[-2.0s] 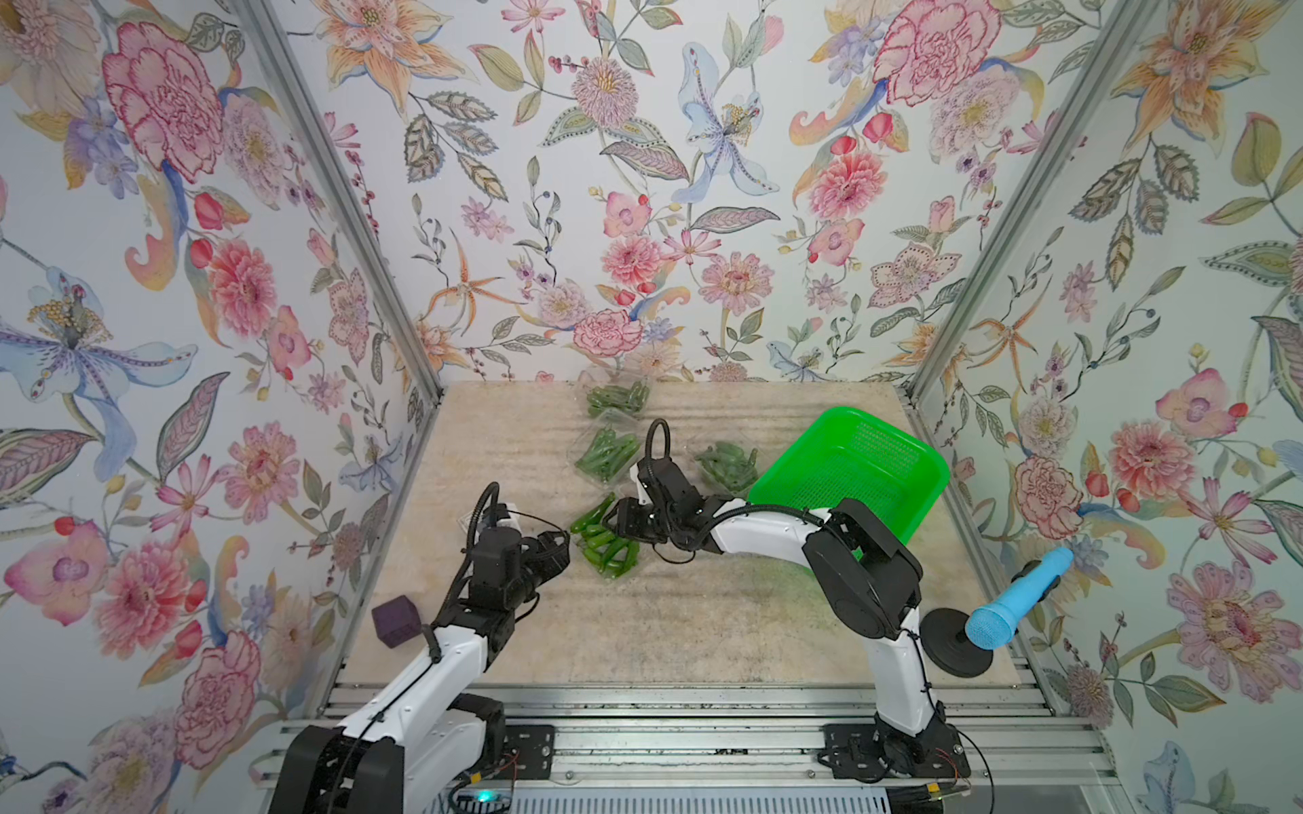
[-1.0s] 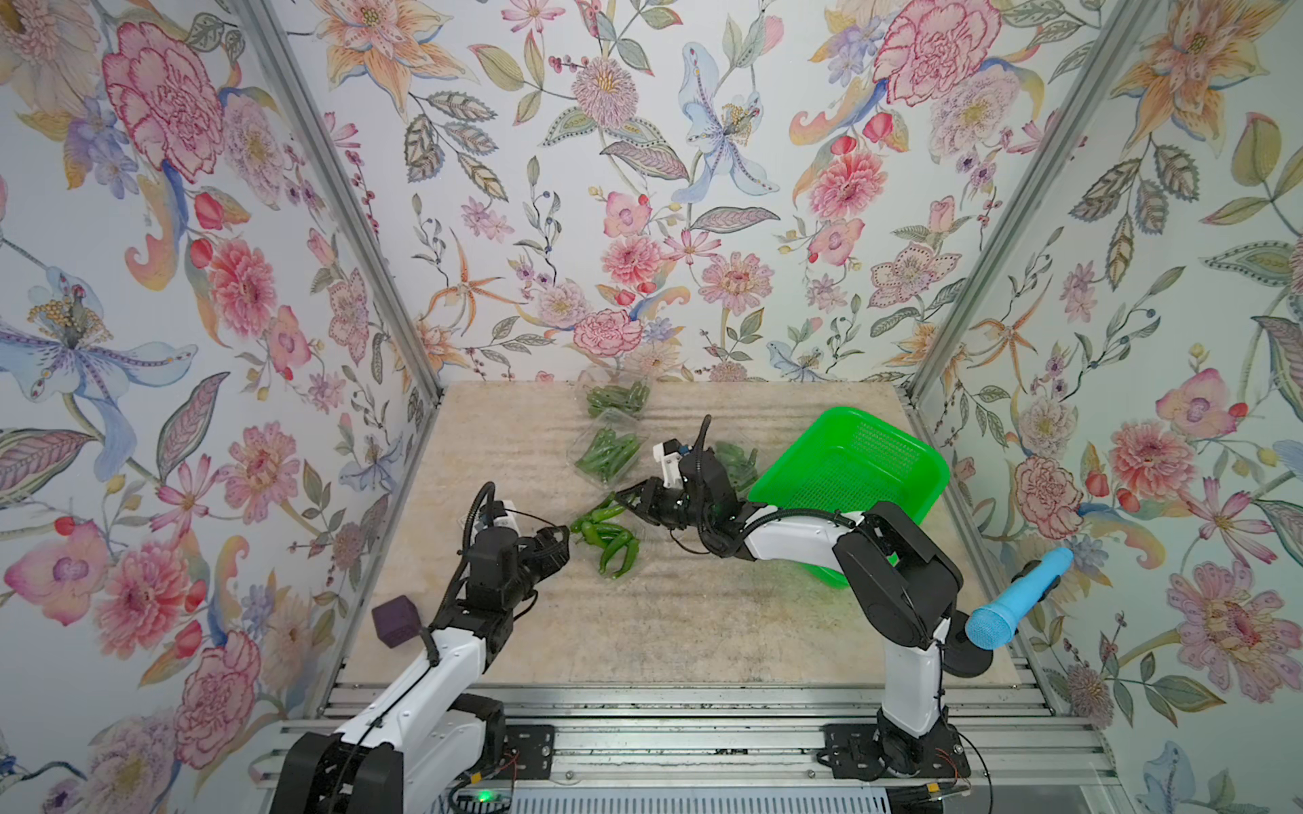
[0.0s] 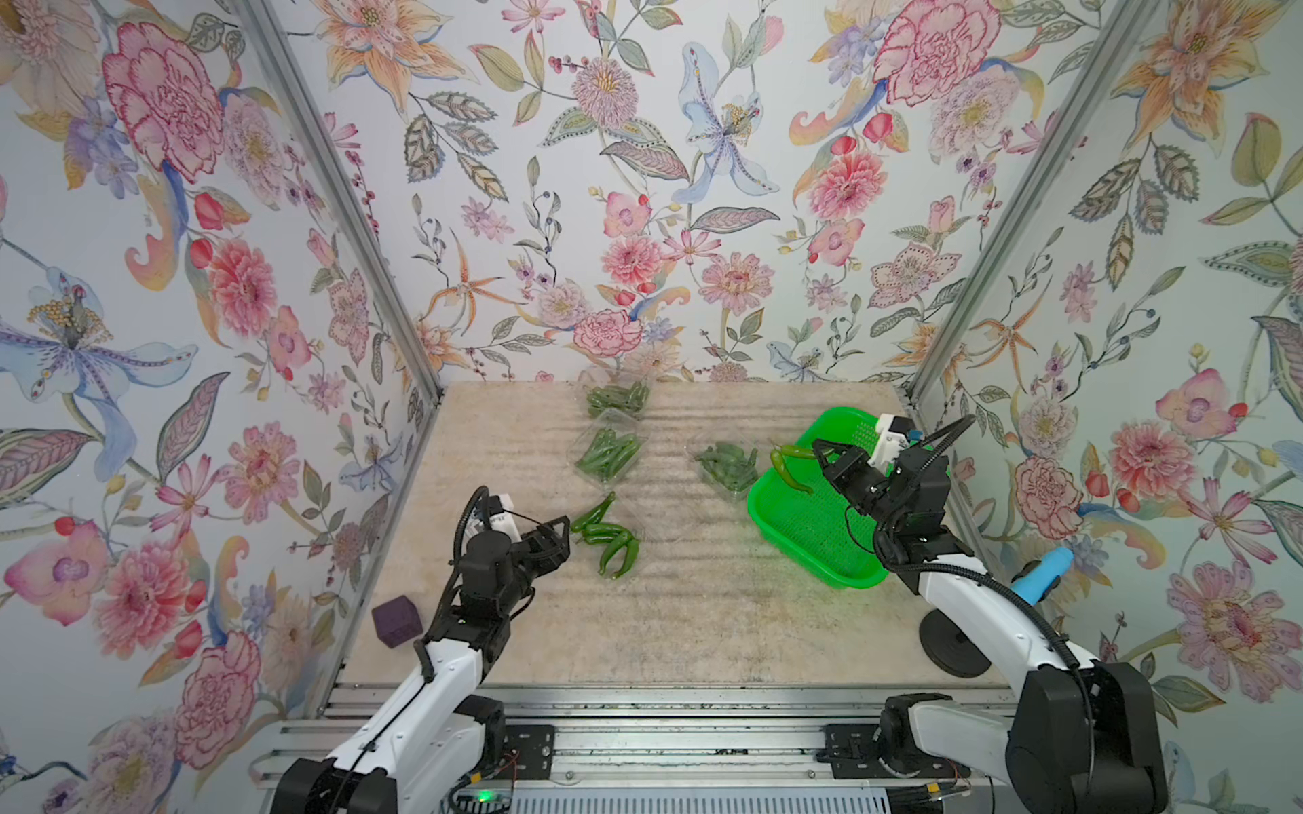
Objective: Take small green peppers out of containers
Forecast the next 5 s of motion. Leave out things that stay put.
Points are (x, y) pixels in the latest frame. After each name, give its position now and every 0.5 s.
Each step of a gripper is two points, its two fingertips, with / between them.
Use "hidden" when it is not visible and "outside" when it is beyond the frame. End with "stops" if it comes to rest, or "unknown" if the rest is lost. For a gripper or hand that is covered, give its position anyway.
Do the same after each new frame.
small green pepper: (788, 468) (796, 527) (796, 527) hidden hidden hidden hidden hidden hidden (796, 527) (796, 527)
small green pepper: (619, 554) (619, 554) (619, 554) (619, 554) (619, 554) (620, 554) (620, 555) (621, 556) (650, 529) (773, 517) (806, 521)
robot's left gripper: (540, 532)/(567, 519) (530, 524)/(565, 513) (513, 523)/(560, 509) (489, 516)/(545, 505) (490, 523)/(544, 512) (481, 536)/(536, 521) (483, 533)/(537, 518) (484, 531)/(538, 516) (489, 536)/(542, 522) (513, 531)/(564, 520) (518, 526)/(568, 514)
robot's right gripper: (814, 443)/(816, 446) (812, 499)/(820, 508) (764, 465)/(795, 469) (663, 485)/(690, 481) (609, 533)/(629, 533) (602, 546)/(621, 548) (601, 553)/(618, 554) (608, 553)/(615, 554) (617, 521)/(625, 521) (764, 480)/(772, 482) (809, 511)/(816, 515)

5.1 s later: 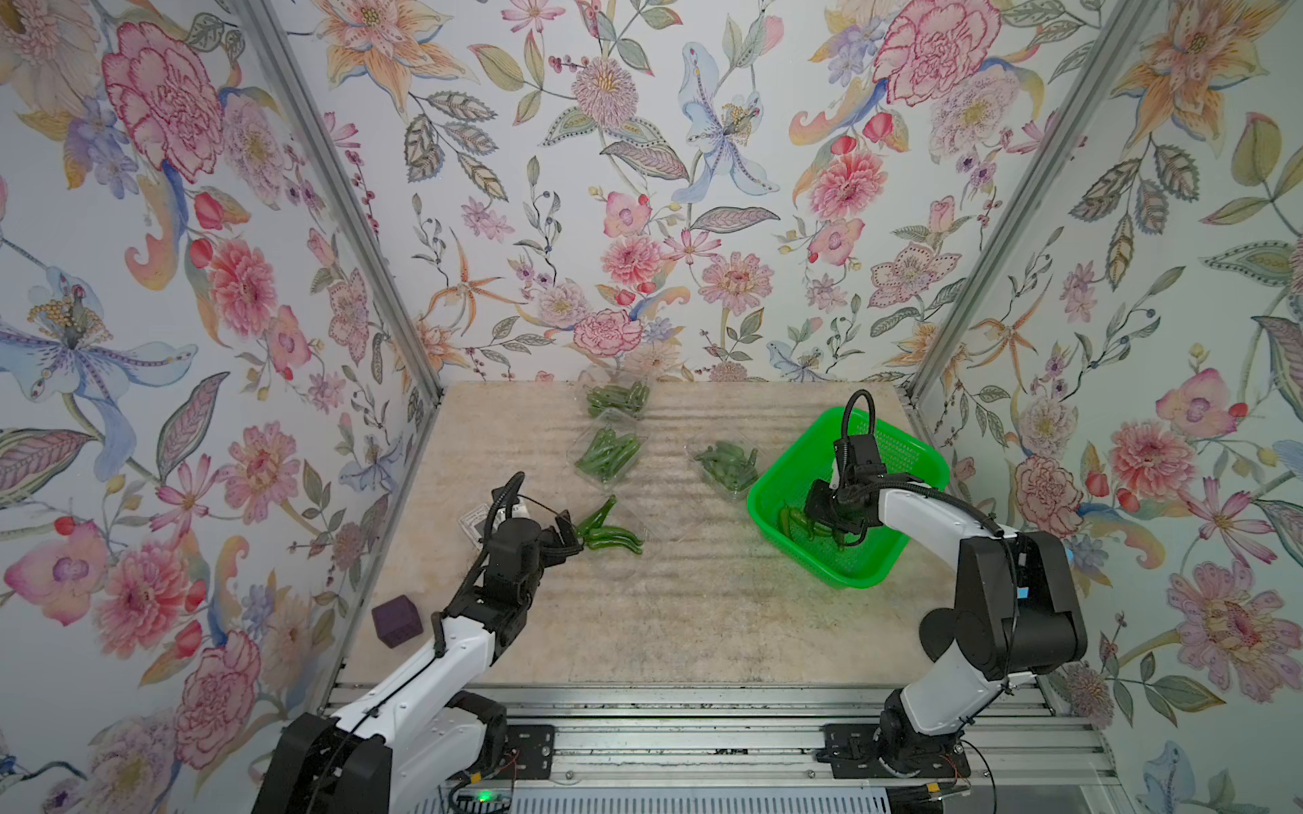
small green pepper: (594, 515) (594, 515) (594, 515) (595, 518) (597, 524) (599, 527) (601, 529) (678, 504) (756, 479) (820, 509) hidden
robot's left gripper: (518, 527)/(568, 514) (511, 527)/(562, 514) (508, 534)/(559, 521) (507, 536)/(558, 523) (507, 538)/(558, 525) (507, 538)/(558, 525) (505, 538)/(556, 525) (508, 532)/(559, 518) (556, 516)/(605, 510) (601, 495)/(651, 498) (633, 492)/(682, 501)
robot's right gripper: (806, 511)/(821, 517) (738, 491)/(762, 493) (612, 532)/(629, 514) (600, 532)/(615, 512) (601, 544)/(614, 526) (605, 542)/(612, 532) (609, 541)/(612, 536) (621, 521)/(624, 516) (746, 481)/(751, 478) (810, 511)/(817, 511) (780, 512)/(801, 510)

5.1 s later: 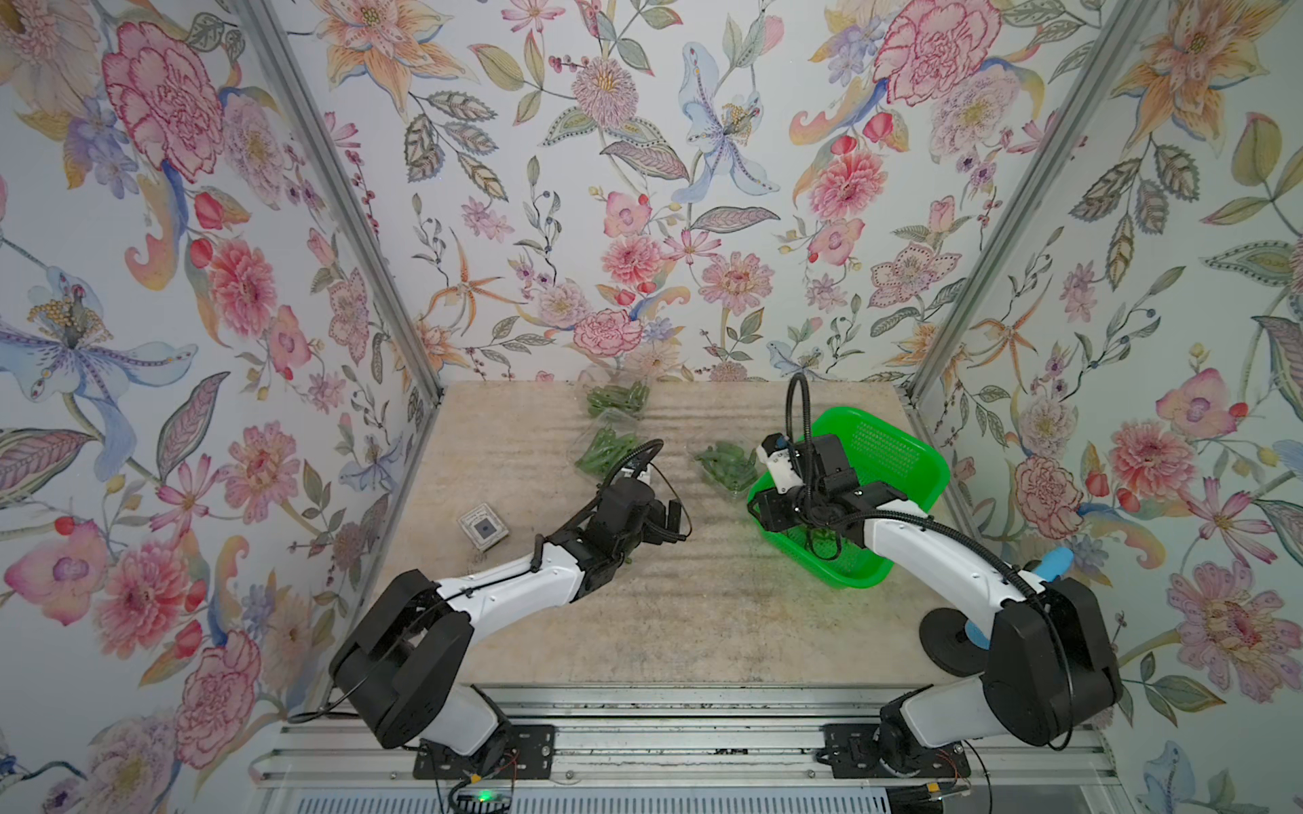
small green pepper: (613, 543) (613, 543) (612, 543) (611, 543) (638, 509) (768, 488) (847, 522) (855, 527) (855, 527) hidden hidden
robot's left gripper: (627, 494)/(676, 503) (536, 530)/(584, 517) (525, 540)/(572, 523) (521, 538)/(568, 521) (523, 532)/(570, 515) (592, 471)/(639, 463) (660, 471)/(702, 464) (655, 489)/(697, 482) (634, 511)/(677, 504) (601, 522)/(644, 511) (605, 512)/(647, 499)
robot's right gripper: (749, 508)/(771, 502) (625, 537)/(638, 523) (601, 545)/(614, 529) (604, 547)/(608, 542) (618, 518)/(623, 512) (765, 474)/(772, 472) (833, 505)/(844, 506) (792, 435)/(815, 436) (733, 401)/(754, 402) (710, 423)/(731, 426) (709, 443)/(730, 445)

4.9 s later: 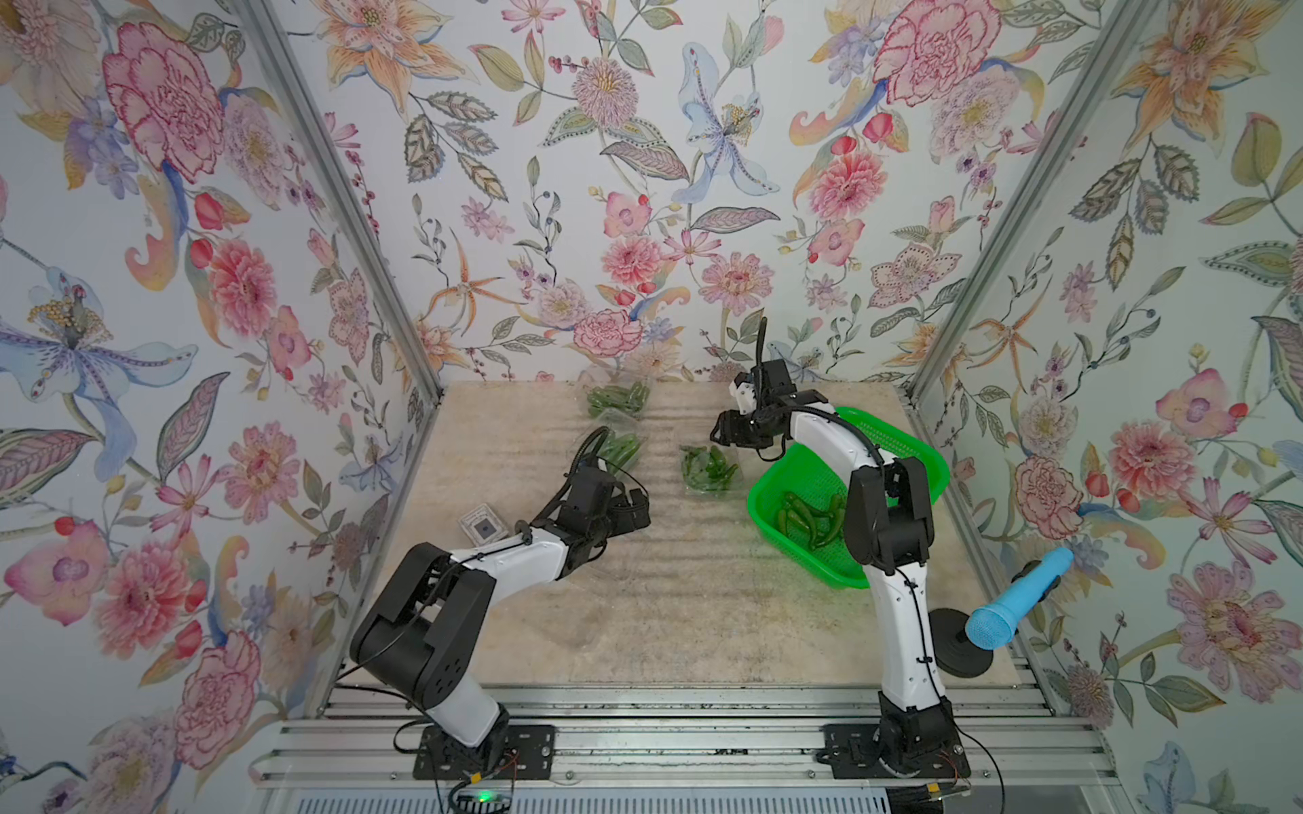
clear plastic container of green peppers: (708, 470) (694, 497) (683, 518) stops
robot's right gripper: (710, 438)/(732, 441) (688, 462)/(708, 460) (688, 491)/(709, 486) (690, 489)/(712, 484) (687, 489)/(708, 485) (684, 489)/(703, 485) (683, 489)/(702, 485) stops

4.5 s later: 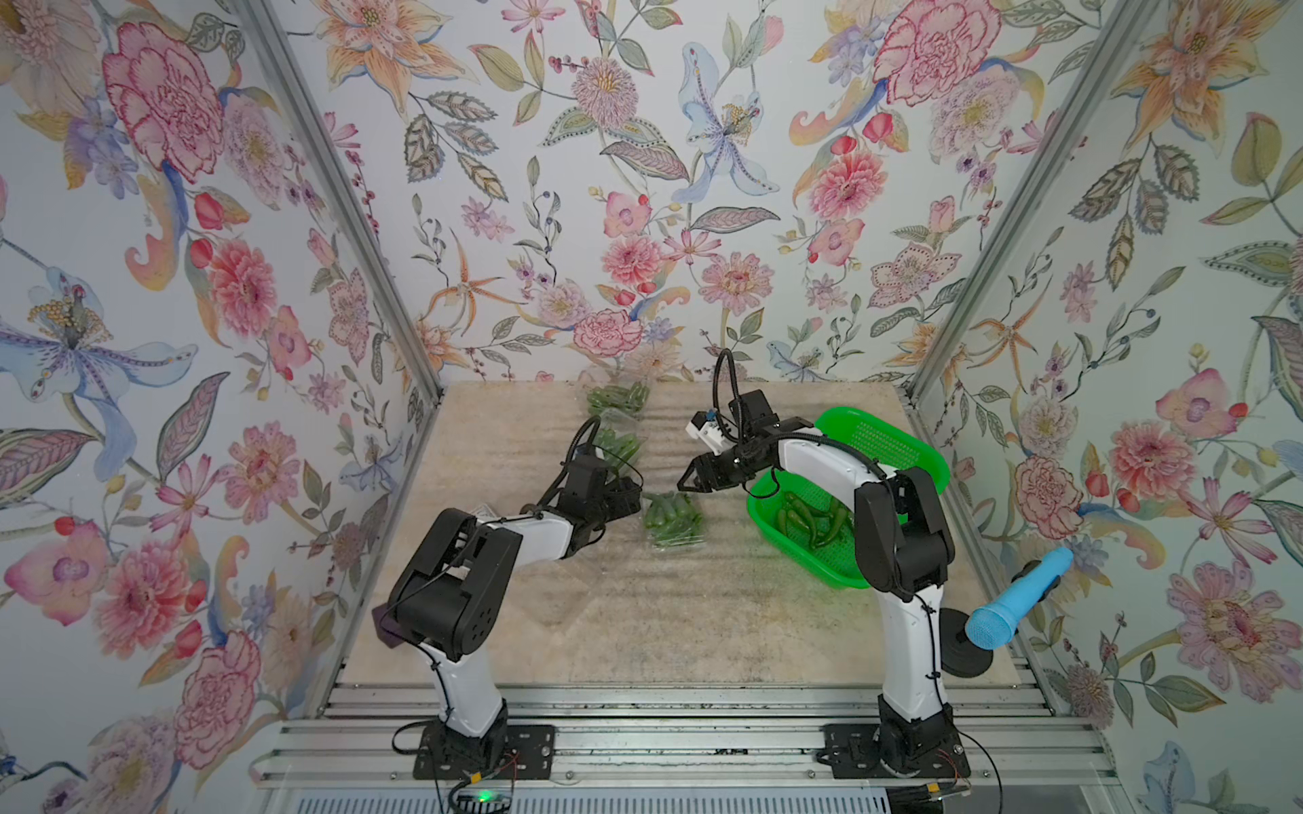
robot's left gripper: (613, 500)/(641, 490) (613, 508)/(641, 499) (616, 521)/(644, 513) (616, 528)/(644, 520) (628, 526)/(652, 519) (643, 533)/(658, 529) stops
robot's right gripper: (677, 489)/(692, 486) (677, 489)/(693, 486) (678, 494)/(694, 491) (677, 497)/(692, 493) (676, 497)/(691, 493) (672, 498)/(686, 494) (682, 501)/(702, 490) (668, 556)/(686, 538) (658, 557)/(676, 541) (663, 553)/(669, 548) (671, 548)/(671, 548)

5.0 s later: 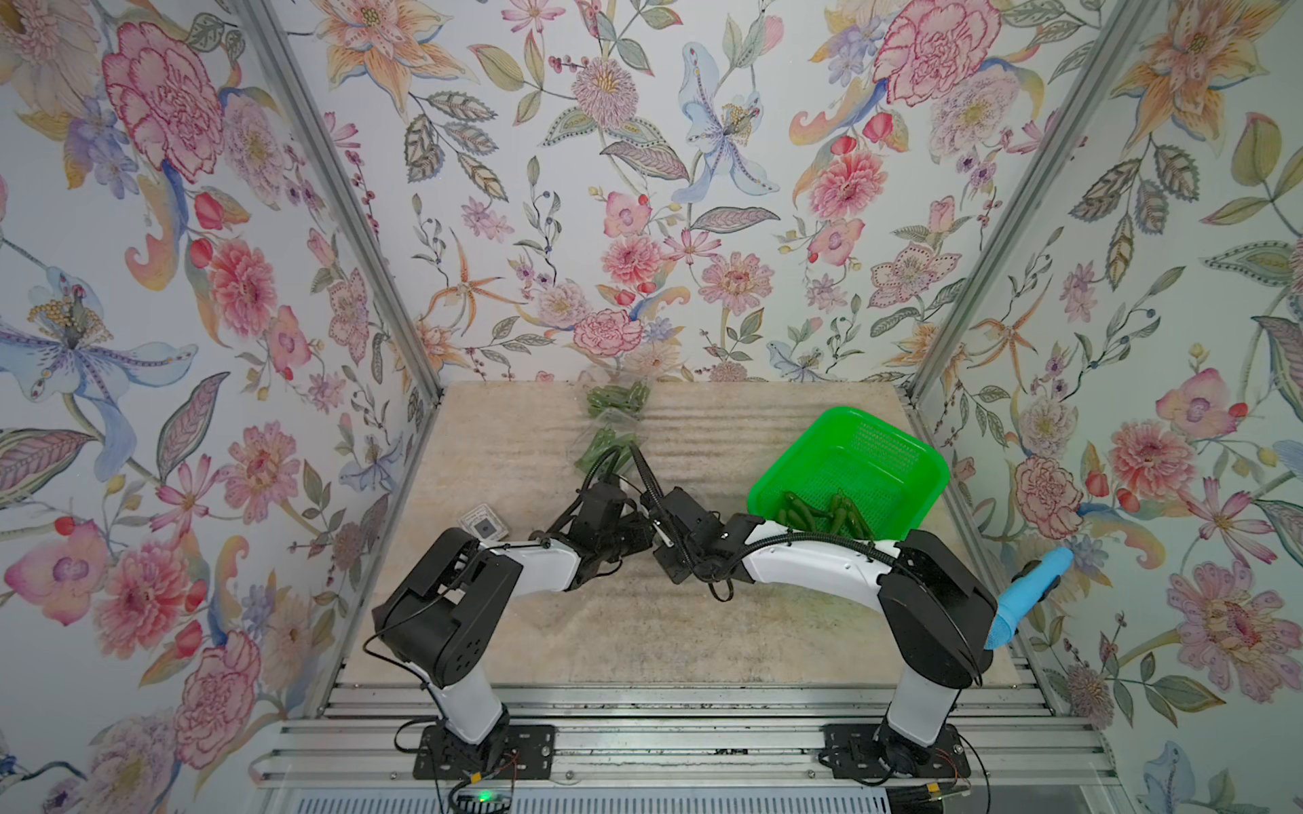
clear plastic container of green peppers: hidden hidden (690, 533) (690, 528) (690, 524) (688, 522) (689, 527) (690, 531) (684, 529) (675, 526) (664, 525)
robot's left gripper: (649, 530)/(656, 527) (653, 527)/(660, 525) (647, 530)/(655, 527) (647, 529)/(655, 526) (648, 524)/(657, 521) (649, 516)/(658, 513) (646, 514)/(656, 510) (638, 517)/(647, 513) (636, 523)/(645, 519) (624, 513)/(635, 508) (620, 516)/(632, 511)
robot's right gripper: (672, 547)/(672, 547) (688, 533)/(689, 533) (694, 521)/(694, 520) (674, 547)/(691, 533) (676, 559)/(694, 543) (684, 549)/(704, 532) (680, 554)/(702, 530) (688, 535)/(708, 512) (692, 504)/(701, 495) (676, 489)/(685, 483) (680, 493)/(706, 480)

